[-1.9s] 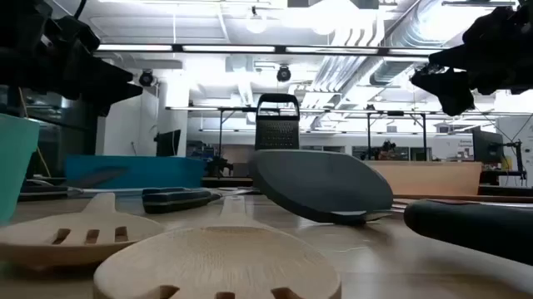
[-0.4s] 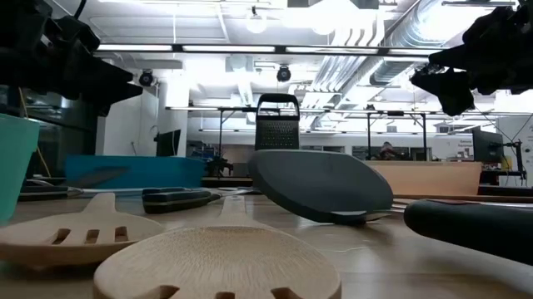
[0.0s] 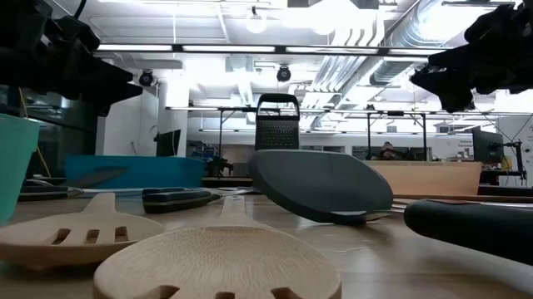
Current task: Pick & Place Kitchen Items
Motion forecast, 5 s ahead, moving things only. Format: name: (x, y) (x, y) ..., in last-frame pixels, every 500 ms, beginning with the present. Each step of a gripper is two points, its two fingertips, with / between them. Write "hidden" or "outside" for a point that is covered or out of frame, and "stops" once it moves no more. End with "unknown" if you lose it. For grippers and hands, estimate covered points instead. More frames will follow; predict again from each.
robot's right gripper: (427, 64)/(411, 81) (425, 35)/(410, 63) (407, 58)/(406, 81) (385, 47)/(393, 63) (390, 44)/(404, 56) (470, 91)/(487, 92) outside outside outside outside outside

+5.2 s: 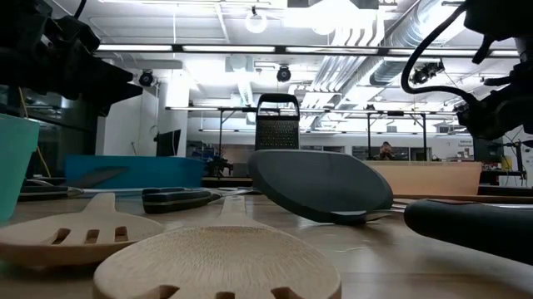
black-handled knife: hidden (471, 134) (443, 128) (409, 118) (405, 131) (406, 153) hidden hidden hidden hidden hidden
robot's right gripper: outside (521, 151)/(527, 153) (435, 134)/(439, 135) (406, 113)/(408, 113) (418, 137)/(419, 135) (411, 163)/(412, 161) (412, 170)/(413, 168) (418, 172)/(418, 168) (417, 171)/(419, 166) (412, 151)/(416, 147) (424, 136)/(421, 138)

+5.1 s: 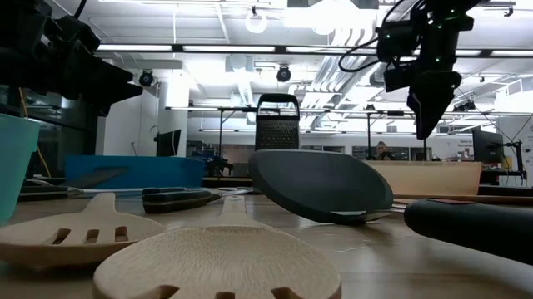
brown wooden spatula: (463, 199) (463, 199) (463, 199) (463, 199) (463, 199) (463, 199) (460, 196) (447, 187) (403, 152) (352, 122) (302, 91)
robot's left gripper: (139, 96)/(130, 85) (139, 96)/(130, 84) (139, 96)/(130, 84) (139, 96)/(130, 84) (139, 96)/(130, 84) (139, 96)/(130, 84) (139, 96)/(130, 84) (139, 96)/(130, 85) (139, 96)/(130, 85) (142, 88)/(133, 76) (146, 60)/(138, 43)
robot's right gripper: (425, 136)/(421, 138) (427, 131)/(419, 134) (437, 153)/(427, 154) (449, 193)/(437, 188) (435, 200)/(425, 196) (442, 211)/(432, 207) (437, 209)/(434, 208) (421, 184)/(419, 184) (374, 139)/(373, 141) (312, 82)/(312, 85) (288, 40)/(289, 44)

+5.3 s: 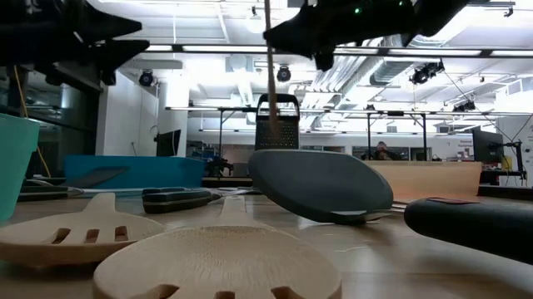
brown wooden spatula: (272, 73) (259, 73) (247, 73) (246, 76) (247, 78) (242, 83) (209, 80) (177, 83) (154, 111) (153, 137) (152, 147)
robot's left gripper: (151, 43)/(144, 28) (174, 39)/(170, 16) (230, 18)/outside (251, 21)/outside (248, 10)/(248, 1) (242, 11)/(243, 4) (211, 17)/(214, 16) (196, 41)/(199, 45) (184, 91)/(186, 96) (188, 115)/(188, 119) (180, 125)/(179, 130)
robot's right gripper: (266, 37)/(267, 42) (253, 25)/(254, 30) (239, 38)/(241, 42) (240, 46)/(242, 51) (241, 51)/(243, 55) (240, 48)/(245, 63) (248, 64)/(255, 78) (280, 51)/(287, 64) (285, 57)/(293, 68) stops

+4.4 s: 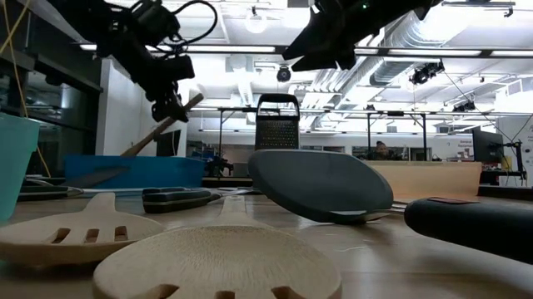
brown wooden spatula: (153, 135) (152, 145) (152, 155) (152, 165) stops
robot's left gripper: (186, 113)/(187, 118) (182, 125)/(181, 129) (179, 127)/(177, 131) (174, 131)/(170, 137) (177, 126)/(175, 132) (190, 91)/(191, 94) (189, 69)/(189, 70) (171, 83)/(170, 85) stops
robot's right gripper: (285, 57)/(293, 69) (287, 60)/(294, 71) (286, 60)/(294, 71) (286, 60)/(294, 71) (287, 62)/(295, 72) (292, 68)/(300, 77) (310, 86)/(316, 94) (352, 113)/(357, 118) (326, 107)/(332, 112) (280, 115)/(286, 121) (267, 147)/(272, 147)

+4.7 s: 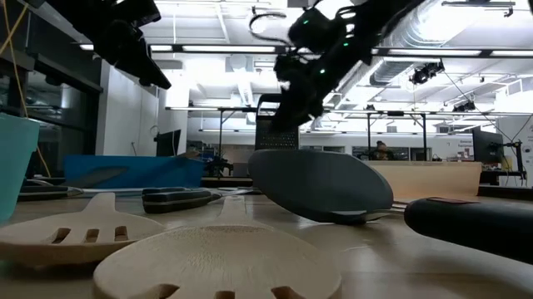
dark wooden spoon: (301, 194) (301, 194) (301, 194) (301, 194) (301, 194) (305, 183) (302, 140) (265, 57) (251, 15) (248, 5) (247, 3)
robot's left gripper: (169, 85)/(169, 86) (169, 86)/(169, 86) (169, 86)/(169, 86) (169, 86)/(169, 86) (168, 87)/(168, 87) (168, 87)/(168, 87) (169, 86)/(169, 86) (190, 59)/(191, 55) (211, 15)/(210, 4) (232, 6)/outside outside
robot's right gripper: (272, 130)/(278, 133) (271, 164)/(275, 163) (278, 184)/(282, 182) (285, 199)/(289, 197) (299, 204)/(300, 203) (294, 192)/(294, 191) (282, 140)/(282, 140) (252, 38)/(252, 40) outside outside outside

